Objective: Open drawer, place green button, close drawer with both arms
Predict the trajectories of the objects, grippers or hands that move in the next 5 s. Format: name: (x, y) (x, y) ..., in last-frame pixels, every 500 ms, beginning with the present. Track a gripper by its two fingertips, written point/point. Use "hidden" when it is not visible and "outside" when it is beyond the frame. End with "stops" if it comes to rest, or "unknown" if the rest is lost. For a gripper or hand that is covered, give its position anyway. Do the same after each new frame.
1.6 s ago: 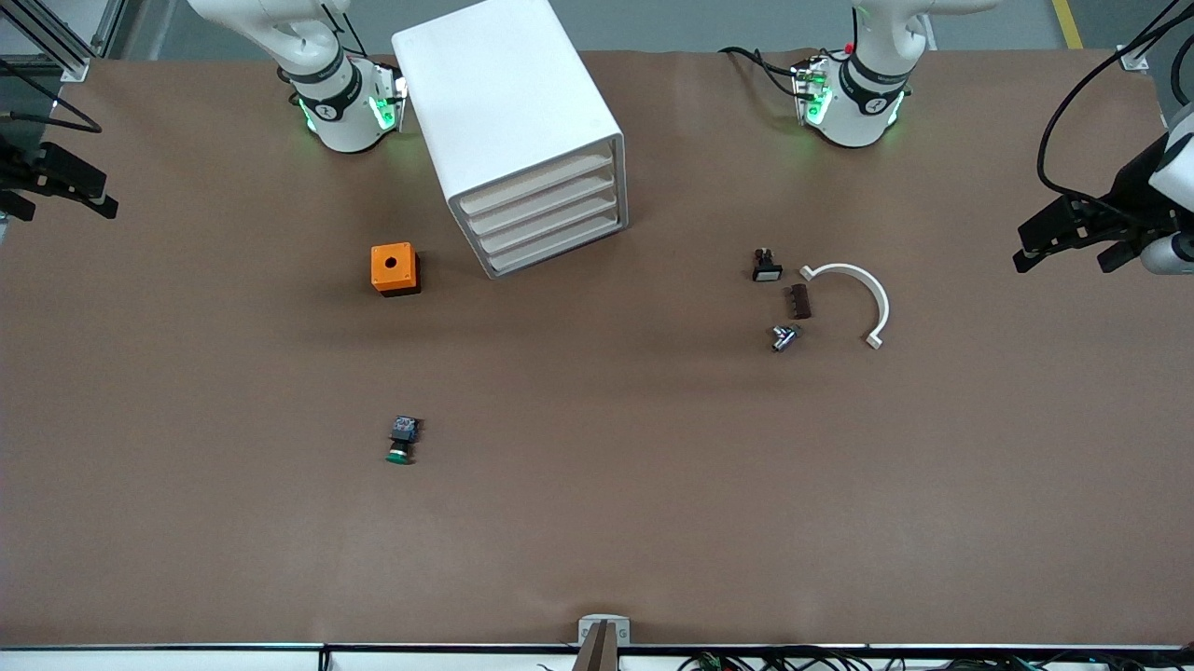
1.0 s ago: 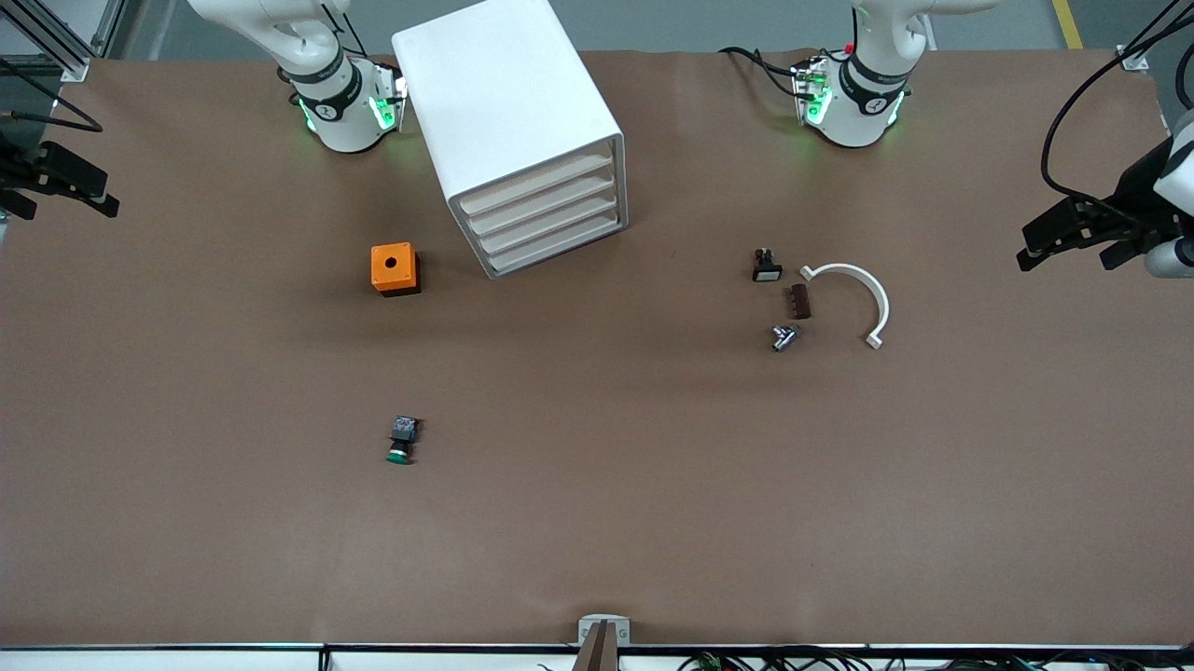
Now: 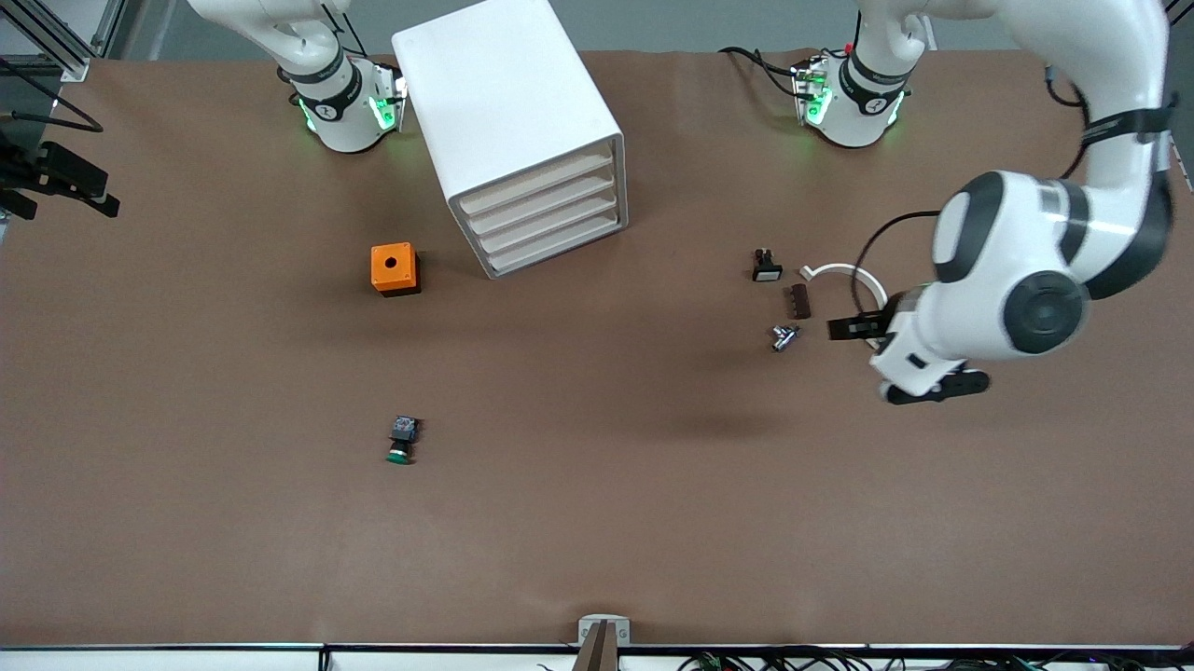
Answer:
white drawer: (532, 198) (532, 198) (532, 198) (532, 198) (532, 198) (532, 198) (532, 198) (532, 198) (534, 201) (538, 206) (547, 223)
robot's left gripper: (835, 327)/(894, 317) (686, 332)/(725, 294) (636, 331)/(648, 283) (613, 294)/(612, 256) (594, 262)/(592, 242) (586, 233)/(584, 218) (588, 212)/(585, 199) (586, 201)/(585, 194) (586, 199)/(585, 196) (592, 213)/(591, 210) (605, 246)/(604, 242)
robot's right gripper: (37, 212)/(114, 210) (37, 212)/(114, 210) (31, 211)/(108, 210) (15, 208)/(92, 209) (13, 206)/(90, 207) (17, 206)/(94, 207) (24, 208)/(102, 207) (27, 208)/(106, 207) (31, 208)/(110, 207) (28, 207)/(107, 207) (66, 253)/(140, 248)

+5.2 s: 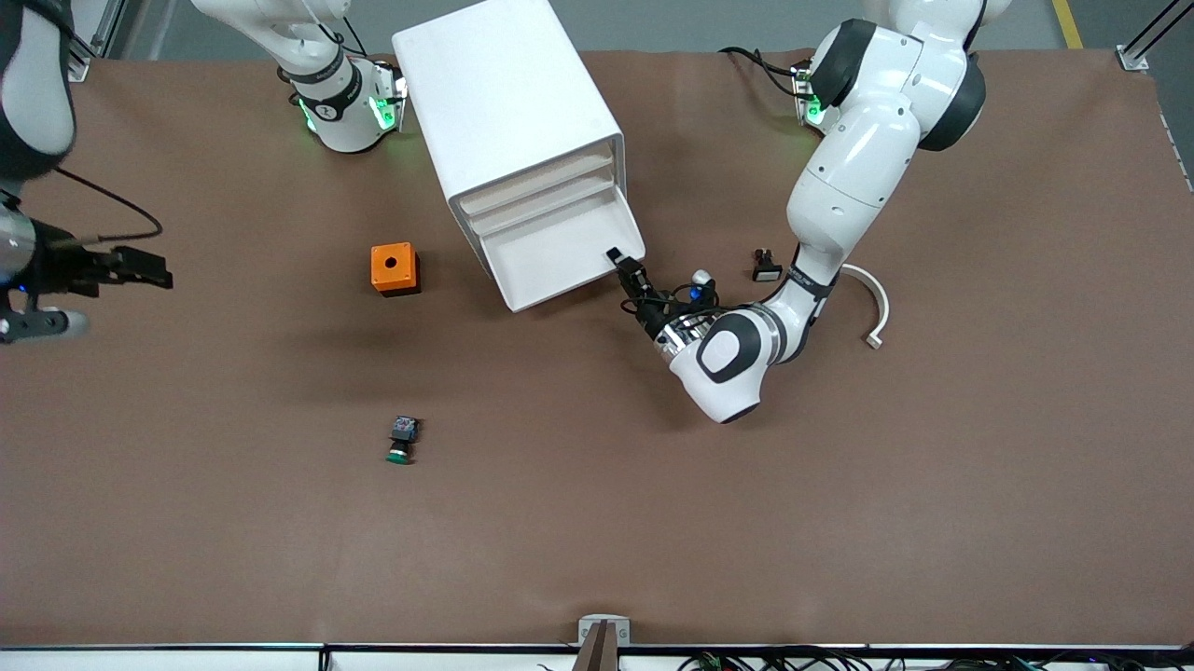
green push button: (401, 440) (401, 440) (401, 440) (401, 440) (401, 440) (418, 421) (457, 377) (496, 332) (528, 300) (553, 278) (578, 255)
robot's left gripper: (610, 254)/(609, 250) (613, 263)/(610, 253) (614, 301)/(628, 264) (623, 340)/(650, 296) (625, 384)/(657, 344) (618, 415)/(656, 383) (611, 420)/(656, 394) stops
robot's right gripper: (99, 289)/(167, 281) (198, 326)/(256, 336) (308, 378)/(361, 392) (363, 402)/(411, 416) (387, 418)/(431, 431) (398, 423)/(425, 431) (407, 410)/(426, 416) (481, 330)/(499, 343) (549, 265)/(563, 281) (583, 239)/(595, 256) (575, 226)/(604, 259)

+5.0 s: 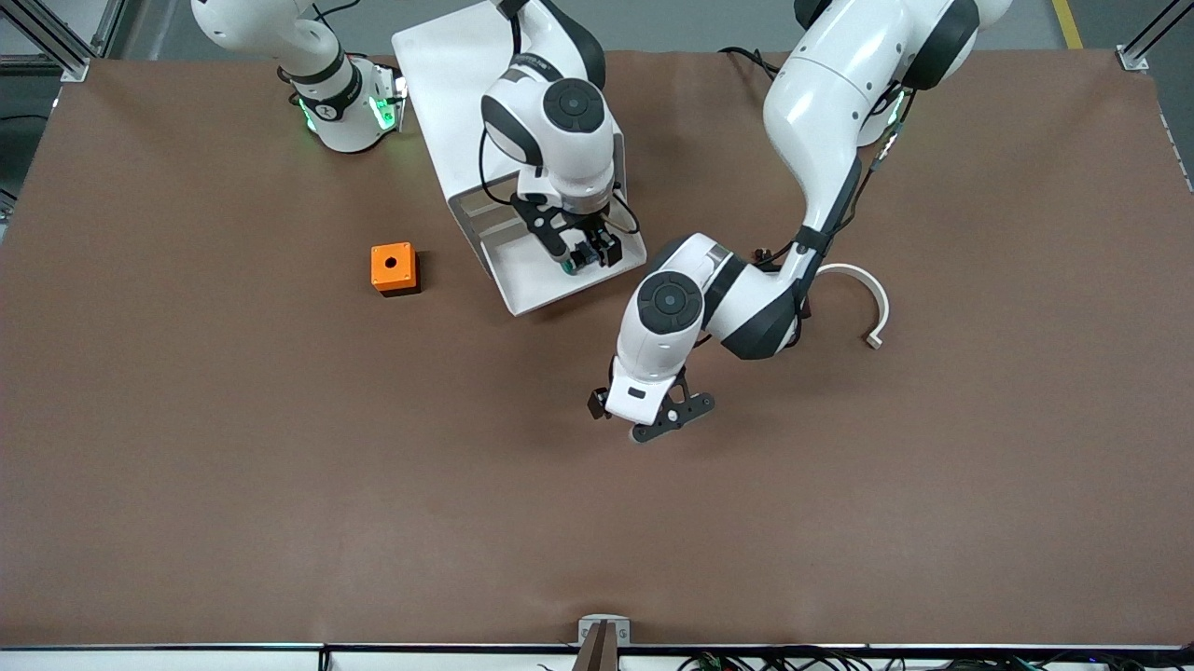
white drawer: (554, 235) (554, 235) (554, 235) (554, 235) (543, 214) (532, 198) stops
robot's left gripper: (607, 413)/(654, 391) (604, 408)/(651, 386) (577, 372)/(624, 354) (558, 320)/(604, 306) (552, 282)/(596, 266) (542, 262)/(584, 243) (537, 251)/(577, 228) (537, 251)/(577, 227) (550, 284)/(593, 258) (671, 321)/(727, 298) (843, 339)/(905, 321)
robot's right gripper: (575, 226)/(604, 259) (470, 272)/(519, 304) (253, 310)/(317, 320) (139, 301)/(205, 297) (107, 300)/(179, 297) (66, 296)/(138, 299) (79, 294)/(151, 294) (93, 276)/(164, 272) (83, 265)/(155, 261) (62, 232)/(138, 228) (73, 218)/(148, 213)

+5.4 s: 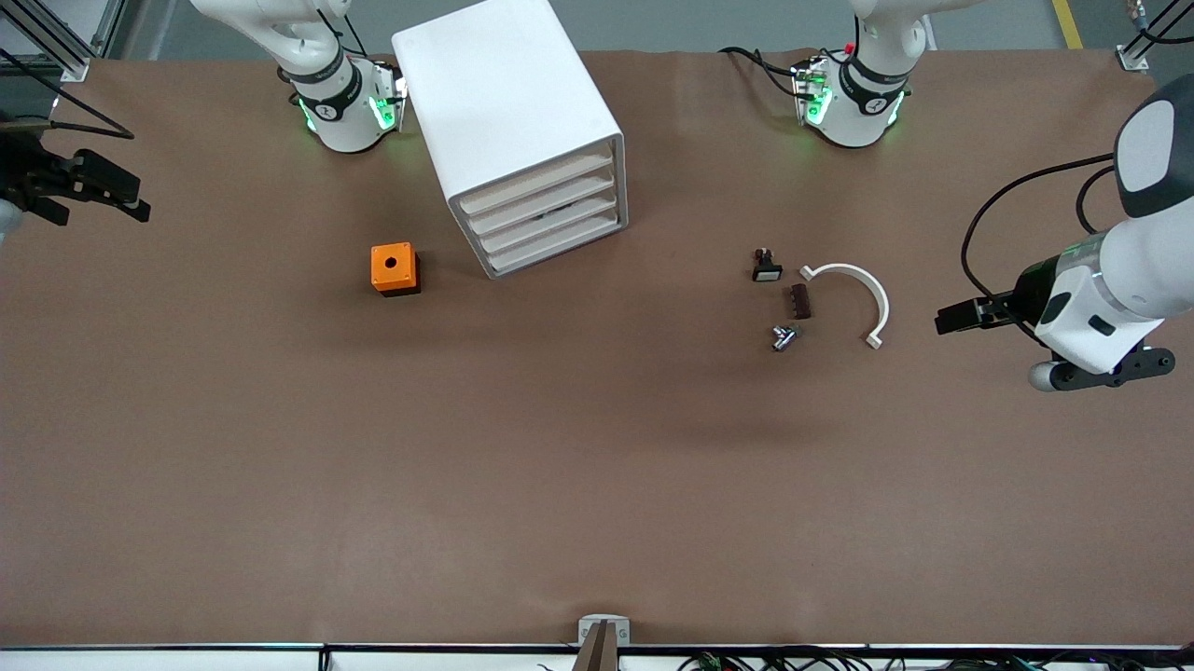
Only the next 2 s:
robot's left gripper: (941, 326)/(1006, 315) (971, 301)/(1039, 293) (980, 297)/(1049, 290) (998, 278)/(1073, 272) (1027, 272)/(1105, 265)

